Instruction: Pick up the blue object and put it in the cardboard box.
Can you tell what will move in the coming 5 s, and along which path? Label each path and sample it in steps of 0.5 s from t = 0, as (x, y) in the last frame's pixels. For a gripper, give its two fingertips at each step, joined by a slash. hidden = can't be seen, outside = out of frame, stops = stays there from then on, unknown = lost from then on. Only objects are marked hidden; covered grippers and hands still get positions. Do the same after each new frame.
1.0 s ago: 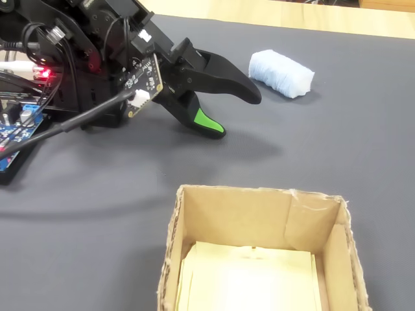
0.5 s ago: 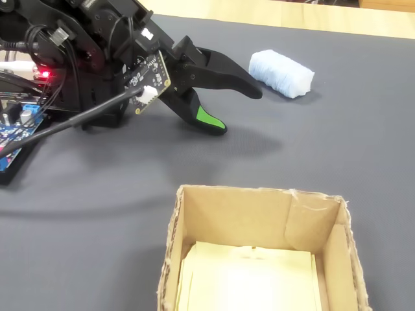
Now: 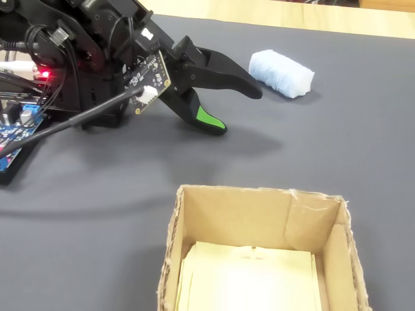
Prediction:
light blue yarn-wrapped roll: (281, 74) (281, 74) (281, 74) (281, 74) (281, 74) (281, 74) (281, 74) (280, 74) (289, 70) (305, 70) (308, 81)
black robot gripper: (225, 131)/(260, 96) (225, 131)/(260, 96) (225, 131)/(260, 95) (226, 125)/(256, 84) (225, 117)/(252, 74) (227, 99)/(259, 63) (261, 83)/(296, 53) (261, 88)/(294, 63) (272, 87)/(301, 65) (292, 87)/(323, 59) (292, 98)/(332, 67)

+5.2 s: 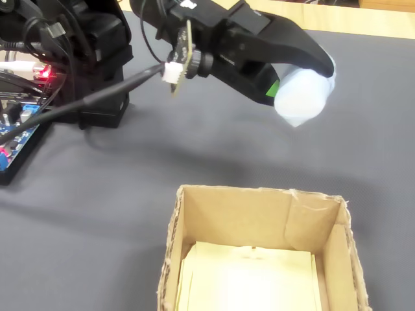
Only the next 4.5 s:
light blue yarn-wrapped roll: (305, 87) (293, 136) (281, 185) (277, 252) (275, 310) stops
black robot gripper: (285, 105)/(330, 74) (276, 151)/(316, 129) (268, 197)/(302, 185) (278, 181)/(315, 155) (286, 147)/(326, 105) (268, 102)/(305, 54) (231, 134)/(265, 95) (227, 136)/(262, 99) (223, 138)/(259, 102) (220, 139)/(257, 104)

